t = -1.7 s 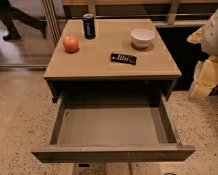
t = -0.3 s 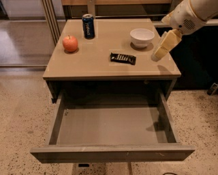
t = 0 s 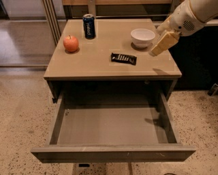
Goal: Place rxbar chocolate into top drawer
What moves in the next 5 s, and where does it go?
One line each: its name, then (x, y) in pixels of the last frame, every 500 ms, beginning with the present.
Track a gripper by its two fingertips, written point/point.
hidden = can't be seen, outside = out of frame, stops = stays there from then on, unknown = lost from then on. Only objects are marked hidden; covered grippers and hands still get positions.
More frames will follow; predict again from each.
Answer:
robot gripper: (151, 54)/(157, 30) (147, 49)/(147, 41) (142, 50)/(141, 46) (137, 53)/(136, 49) (131, 56)/(131, 52) (126, 61)/(130, 50) (122, 66)/(129, 45) (121, 67)/(127, 48) (121, 65)/(126, 52) (122, 62)/(126, 54) (122, 62)/(125, 54)

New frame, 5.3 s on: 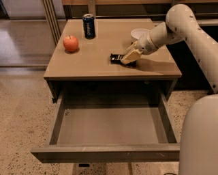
black rxbar chocolate bar: (123, 60) (126, 69) (129, 77) (128, 86) (128, 106) (125, 125) (124, 133) (122, 131) (121, 130) stops
robot gripper: (122, 62)/(125, 55) (126, 73)/(129, 63) (131, 83)/(132, 72) (129, 92)/(130, 81) (128, 109)/(128, 98) (126, 130)/(126, 118) (125, 137)/(125, 125) (123, 136)/(123, 122) (122, 135)/(122, 122) stops

